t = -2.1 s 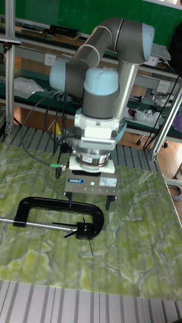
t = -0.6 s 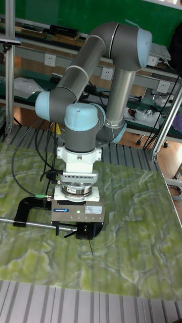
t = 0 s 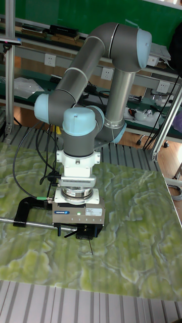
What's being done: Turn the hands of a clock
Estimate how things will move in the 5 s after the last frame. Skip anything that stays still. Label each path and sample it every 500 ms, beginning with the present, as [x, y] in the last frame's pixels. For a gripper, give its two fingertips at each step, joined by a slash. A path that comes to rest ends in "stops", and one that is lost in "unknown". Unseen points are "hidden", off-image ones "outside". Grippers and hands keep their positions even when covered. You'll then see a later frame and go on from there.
long black clock minute hand: [71, 225] [71, 225] [71, 225] [71, 225] [71, 225] [71, 225] [71, 224] [71, 223] [71, 223] [72, 222] [73, 221]
gripper: [59, 236]/[96, 237] [58, 234]/[95, 235] [58, 231]/[93, 232] [57, 230]/[92, 230] [58, 229]/[93, 230] [58, 228]/[93, 229] [59, 228]/[94, 228] [60, 227]/[94, 226] [61, 226]/[95, 225] [61, 224]/[95, 223] [62, 222]/[96, 221]

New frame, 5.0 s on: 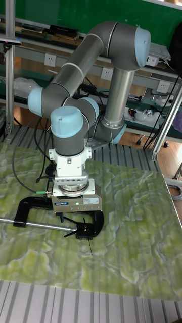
long black clock minute hand: [73, 221] [73, 220] [74, 219] [75, 218] [75, 218] [75, 218] [76, 218] [76, 218] [78, 217] [79, 217] [80, 217]
gripper: [62, 222]/[96, 221] [63, 220]/[96, 217] [65, 216]/[97, 213] [66, 213]/[98, 209] [65, 213]/[96, 208] [63, 213]/[95, 208] [65, 213]/[96, 207] [66, 214]/[97, 205] [69, 213]/[99, 204] [71, 212]/[101, 204] [74, 212]/[103, 204]

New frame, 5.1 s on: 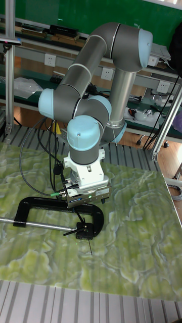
long black clock minute hand: [80, 217] [81, 216] [82, 216] [83, 216] [83, 216] [84, 216] [85, 216] [85, 216] stops
gripper: [74, 212]/[103, 204] [76, 211]/[105, 204] [78, 211]/[107, 204] [80, 211]/[109, 204] [81, 211]/[110, 204] [82, 210]/[111, 204] [83, 210]/[112, 204] [83, 210]/[113, 204] [84, 210]/[113, 204] [84, 210]/[113, 205] [85, 210]/[115, 205]

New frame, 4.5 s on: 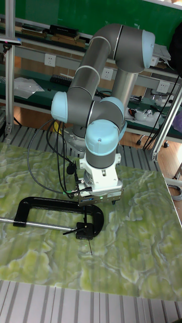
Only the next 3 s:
gripper: [84, 210]/[113, 205] [85, 210]/[115, 205] [85, 210]/[115, 205] [84, 209]/[114, 205] [85, 210]/[116, 206] [86, 211]/[118, 208] [86, 211]/[120, 209]

